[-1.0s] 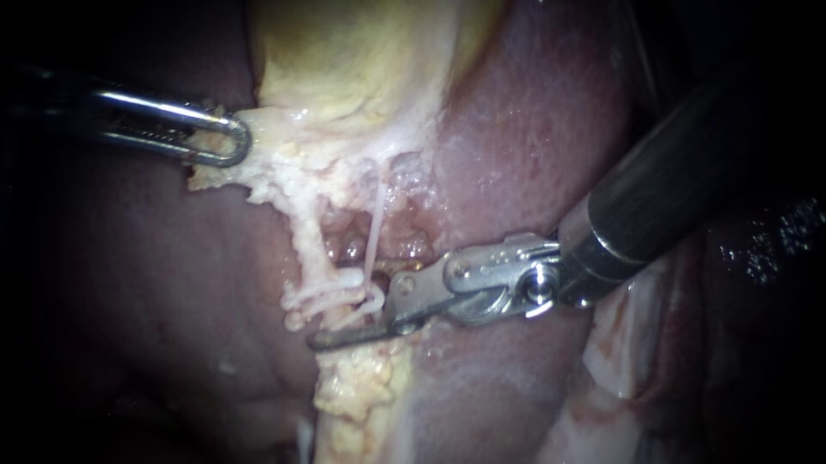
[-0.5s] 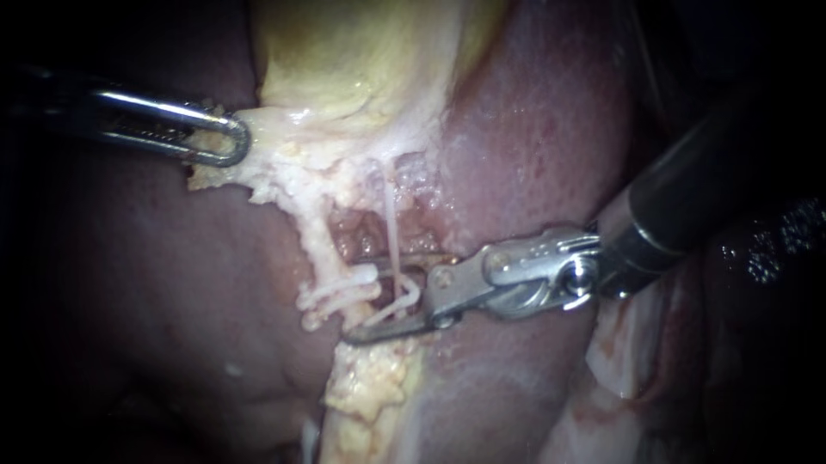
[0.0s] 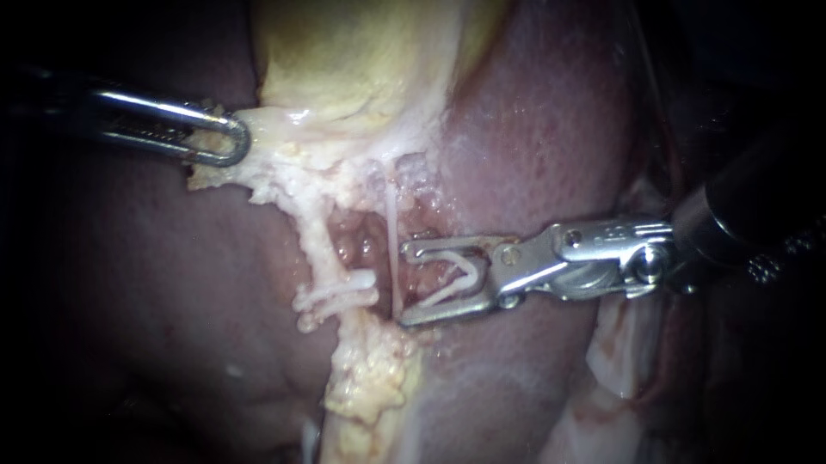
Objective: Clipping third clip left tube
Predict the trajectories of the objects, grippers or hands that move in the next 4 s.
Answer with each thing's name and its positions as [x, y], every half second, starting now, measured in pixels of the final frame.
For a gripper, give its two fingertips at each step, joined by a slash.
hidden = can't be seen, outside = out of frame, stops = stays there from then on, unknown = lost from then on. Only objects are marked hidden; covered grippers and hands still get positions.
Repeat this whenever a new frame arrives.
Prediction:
white surgical clip: [443, 276] [452, 277] [434, 265] [415, 254] [388, 263] [345, 269] [329, 268] [323, 269] [320, 275]
right gripper: [404, 247]/[400, 318] [405, 247]/[410, 322] [389, 237]/[392, 310] [372, 226]/[374, 298] [347, 237]/[348, 305] [299, 244]/[303, 315] [280, 240]/[282, 312] [270, 242]/[271, 310] [266, 254]/[265, 314]

